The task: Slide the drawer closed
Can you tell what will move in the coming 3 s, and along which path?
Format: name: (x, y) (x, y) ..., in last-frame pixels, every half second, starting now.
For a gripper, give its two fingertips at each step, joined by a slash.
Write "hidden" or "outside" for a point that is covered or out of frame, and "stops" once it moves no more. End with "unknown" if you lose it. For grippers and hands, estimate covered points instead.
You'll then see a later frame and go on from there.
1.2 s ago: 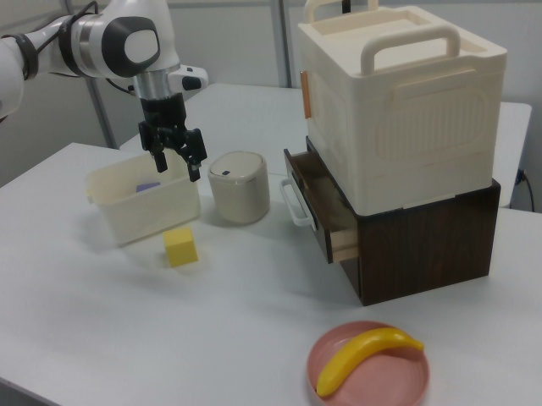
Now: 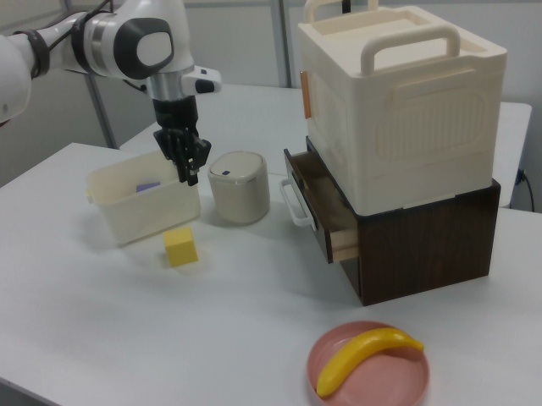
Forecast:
dark wooden drawer with white handle: (318, 202) (318, 202) (319, 202) (328, 200) (337, 199) stops
gripper: (197, 186)/(187, 182) (224, 191)/(223, 191) (258, 207)/(257, 207) (296, 208)/(295, 208) (318, 207)/(318, 207) (291, 194)/(288, 193) (232, 180)/(206, 175)

